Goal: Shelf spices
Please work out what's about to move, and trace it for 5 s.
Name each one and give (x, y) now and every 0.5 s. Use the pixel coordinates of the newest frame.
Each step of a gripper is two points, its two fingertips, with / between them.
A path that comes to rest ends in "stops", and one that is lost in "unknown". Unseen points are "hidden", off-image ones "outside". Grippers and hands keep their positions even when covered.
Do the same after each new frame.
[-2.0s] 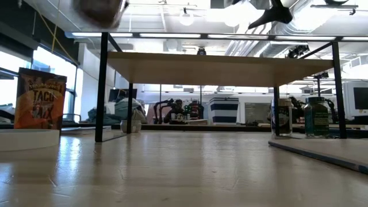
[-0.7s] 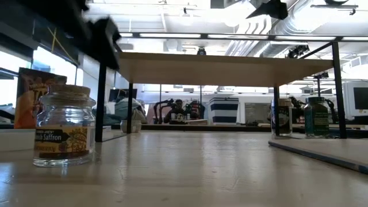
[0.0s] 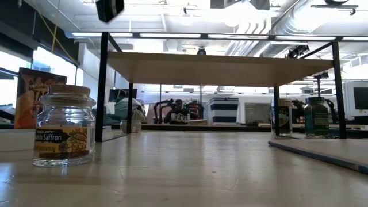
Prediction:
wooden shelf with black frame: (219, 84) (216, 86) (213, 91) (210, 95) (204, 97) stops
white tape roll: (22, 140) (22, 140) (22, 140) (22, 140) (22, 140) (22, 140) (22, 140) (22, 140) (22, 140) (22, 140) (50, 140)
robot's left gripper: outside (172, 43)/(172, 43) (170, 68)/(170, 68) (173, 77)/(173, 77) (172, 76)/(172, 76) (142, 2)/(142, 2) (67, 41)/(67, 41) (32, 69)/(32, 69) outside outside (29, 141)/(29, 141)
robot's right gripper: outside (281, 61)/(281, 61) (265, 80)/(265, 80) (250, 85)/(250, 85) (231, 80)/(231, 80) (240, 31)/(240, 31) (232, 29)/(232, 29) (222, 26)/(222, 26) (215, 0)/(215, 0) stops

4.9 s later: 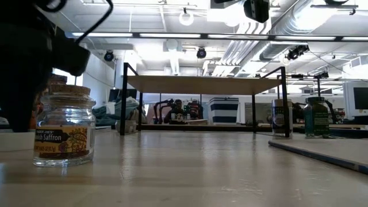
glass saffron jar with cork lid: (65, 125) (65, 125) (65, 125) (65, 125) (65, 125) (59, 125) (52, 125) hidden hidden hidden hidden
white tape roll: (24, 141) (152, 138) (265, 136) (287, 136) stops
robot's left gripper: (23, 136)/(23, 136) (114, 135)/(114, 135) (170, 77)/(170, 77) outside outside outside outside outside outside outside outside
robot's right gripper: (214, 3)/(214, 3) (215, 1)/(215, 1) outside outside (180, 85)/(180, 85) (115, 107)/(115, 107) (84, 103)/(84, 103) (49, 94)/(49, 94) (42, 19)/(42, 19) outside outside

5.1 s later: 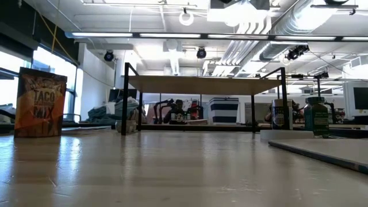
tan notebook: (342, 151) (342, 151) (342, 151) (342, 151) (342, 151) (342, 151) (313, 152) (304, 151) (299, 150) stops
robot's right gripper: outside outside outside outside (324, 5)/(324, 5) outside (292, 140)/(292, 140) (197, 74)/(197, 74) outside outside outside

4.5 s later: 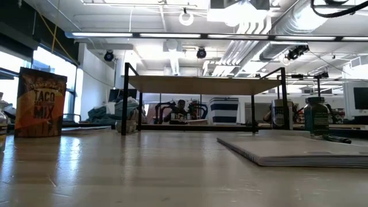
seasoning jar with white label: hidden hidden hidden hidden hidden hidden hidden hidden hidden (259, 89) (75, 91)
robot's right gripper: outside outside outside outside outside outside outside outside outside (296, 131)/(296, 131) (132, 65)/(132, 65)

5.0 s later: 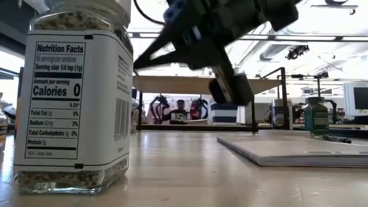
seasoning jar with white label: (75, 91) (75, 91) (75, 91) (75, 91) (39, 97) (7, 102) stops
robot's right gripper: (132, 65)/(132, 65) (204, 18)/(204, 18) (142, 69)/(142, 69) (127, 72)/(127, 72) (47, 94)/(47, 94) outside (55, 18)/(55, 18) (268, 39)/(268, 39) outside outside outside

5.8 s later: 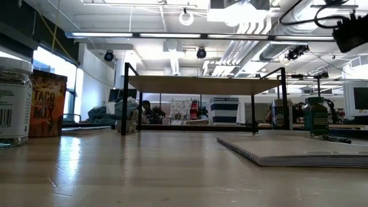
red spice tin: hidden hidden hidden hidden hidden (335, 24) (185, 19) (132, 88) (99, 110) (71, 114) (71, 114)
robot's right gripper: outside outside outside outside outside (359, 50)/(363, 68) outside/(169, 18) (105, 80)/(123, 94) (79, 69)/(106, 93) (109, 43)/(132, 67) (227, 29)/(248, 36)

